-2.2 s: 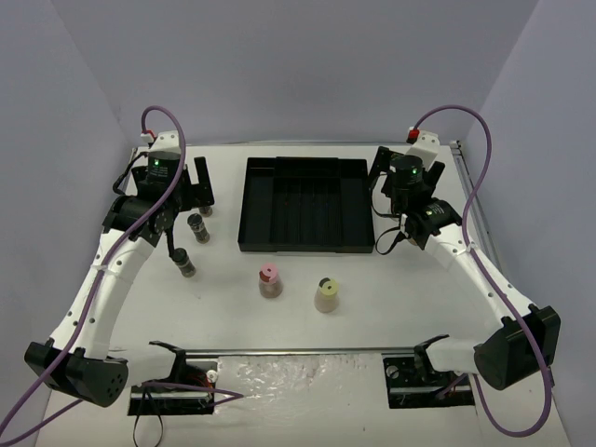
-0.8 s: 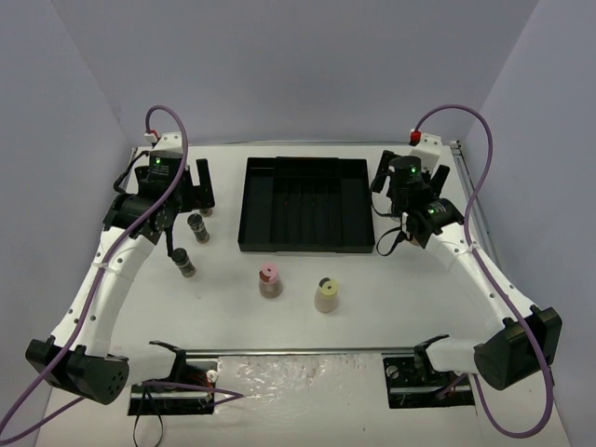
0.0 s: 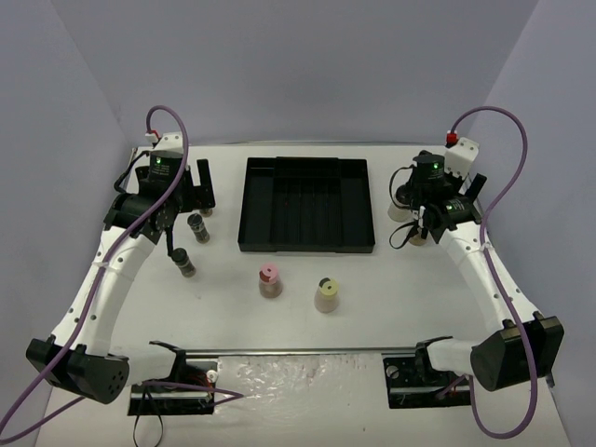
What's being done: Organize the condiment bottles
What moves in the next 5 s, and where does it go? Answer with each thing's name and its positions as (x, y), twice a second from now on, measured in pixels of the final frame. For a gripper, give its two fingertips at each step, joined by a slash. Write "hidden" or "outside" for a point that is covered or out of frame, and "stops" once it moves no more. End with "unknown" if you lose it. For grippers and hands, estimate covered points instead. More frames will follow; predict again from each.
black-capped bottle of brown seasoning: (420, 227) (420, 227) (420, 227) (420, 227) (420, 227) (420, 227) (420, 227) (420, 227) (420, 227) (418, 226) (398, 217)
robot's right gripper: (427, 182)/(459, 199) (425, 183)/(458, 201) (428, 189)/(460, 207) (428, 198)/(459, 215) (418, 209)/(448, 225) (417, 211)/(445, 227) (414, 215)/(440, 230) (416, 216)/(440, 230) (420, 217)/(436, 226) (416, 220)/(432, 228) (395, 217)/(412, 224)

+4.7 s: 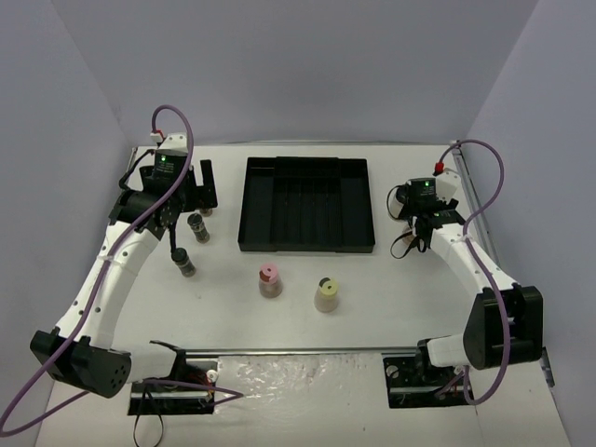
black-capped bottle of brown seasoning: (416, 224) (387, 212) (366, 184) (359, 170) (359, 163) (357, 162) (355, 163) (356, 172) stops
robot's right gripper: (414, 217)/(431, 226) (385, 207)/(403, 213) (363, 171)/(381, 176) (350, 151)/(367, 155) (355, 152)/(371, 156) (353, 144)/(369, 149) (352, 150)/(368, 154) (352, 162)/(368, 166) (349, 165)/(366, 169) (344, 170)/(368, 174) (351, 150)/(378, 156)

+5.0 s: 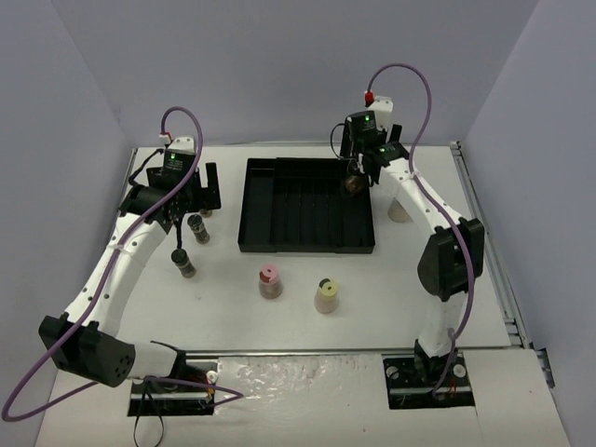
black-capped bottle of white seasoning: (400, 204) (400, 204) (400, 204) (400, 204) (400, 204) (391, 193) (381, 183) (363, 193) (357, 207) stops
robot's right gripper: (355, 148)/(383, 154) (406, 170)/(433, 182) (395, 187)/(421, 198) (392, 199)/(416, 208) (399, 198)/(415, 205) (387, 190)/(405, 196) (376, 176)/(395, 182) (357, 187)/(376, 191) (351, 206)/(370, 209) (342, 205)/(368, 209) (344, 211)/(373, 215)

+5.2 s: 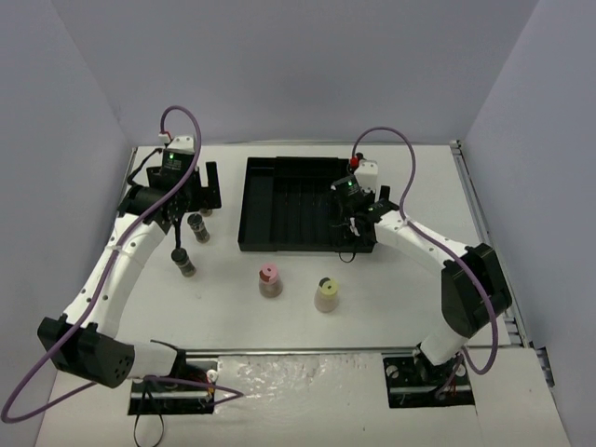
yellow-capped spice jar: (327, 295) (327, 295) (327, 295) hidden hidden hidden hidden hidden hidden (313, 164) hidden
robot's right gripper: (343, 211)/(373, 216) (322, 255)/(354, 254) (318, 284)/(349, 281) (318, 295)/(341, 292) (316, 295)/(337, 292) (313, 292)/(334, 289) (319, 290)/(334, 288) (304, 271)/(320, 270) (306, 189)/(321, 191) (313, 149)/(327, 151) (321, 153)/(334, 155)

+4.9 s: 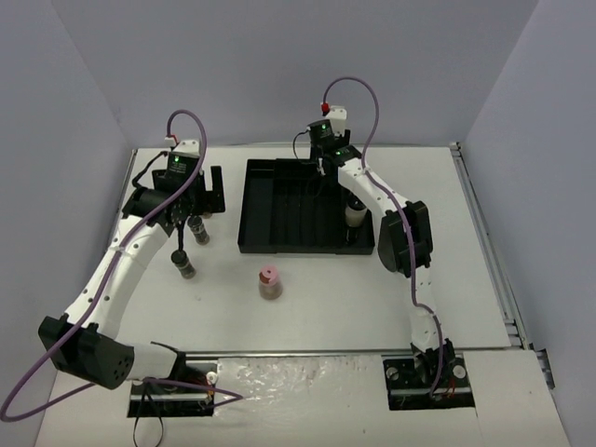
pink-capped spice jar: (270, 281) (270, 281) (270, 281) (270, 281) (270, 281) (270, 281) (270, 281) (270, 281) (270, 281) (270, 281) (275, 251)
robot's left gripper: (183, 202)/(218, 200) (183, 202)/(218, 200) (183, 202)/(218, 200) (183, 202)/(218, 200) (183, 202)/(218, 199) (177, 201)/(213, 197) (170, 199)/(207, 194) stops
robot's right gripper: (322, 152)/(335, 154) (319, 156)/(331, 157) (320, 159)/(332, 160) (316, 159)/(337, 161) (306, 157)/(330, 157) (284, 215)/(309, 211) (265, 257)/(291, 248) (256, 274)/(281, 265) (255, 276)/(277, 268) (260, 274)/(274, 270) (261, 256)/(275, 252)

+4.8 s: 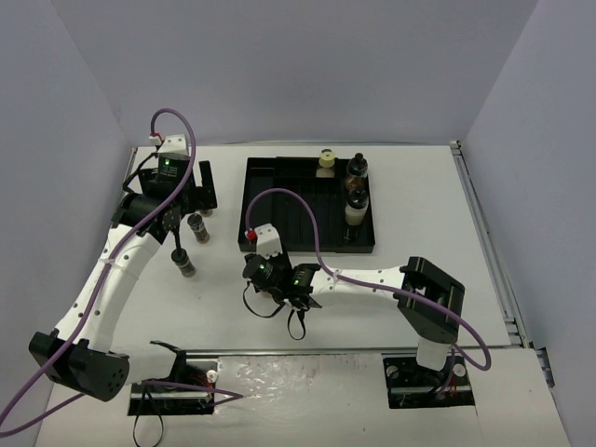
pink-capped spice jar: (270, 281) (282, 205) (291, 162) (292, 159) hidden hidden hidden (296, 163) stops
robot's left gripper: (171, 200)/(207, 195) (171, 200)/(207, 195) (171, 201)/(208, 196) (172, 203)/(208, 198) (174, 203)/(210, 198) (174, 202)/(210, 198) (175, 203)/(211, 199) (180, 198)/(215, 194) (198, 177)/(229, 173) (185, 184)/(215, 178) (184, 191)/(213, 184)
robot's right gripper: (262, 273)/(275, 269) (272, 208)/(287, 207) (286, 138)/(299, 139) (288, 147)/(301, 149) (288, 150)/(300, 151) (291, 158)/(303, 159) (286, 167)/(313, 167) (290, 144)/(321, 145) (338, 143)/(374, 150) (356, 178)/(392, 185) (360, 183)/(395, 190)

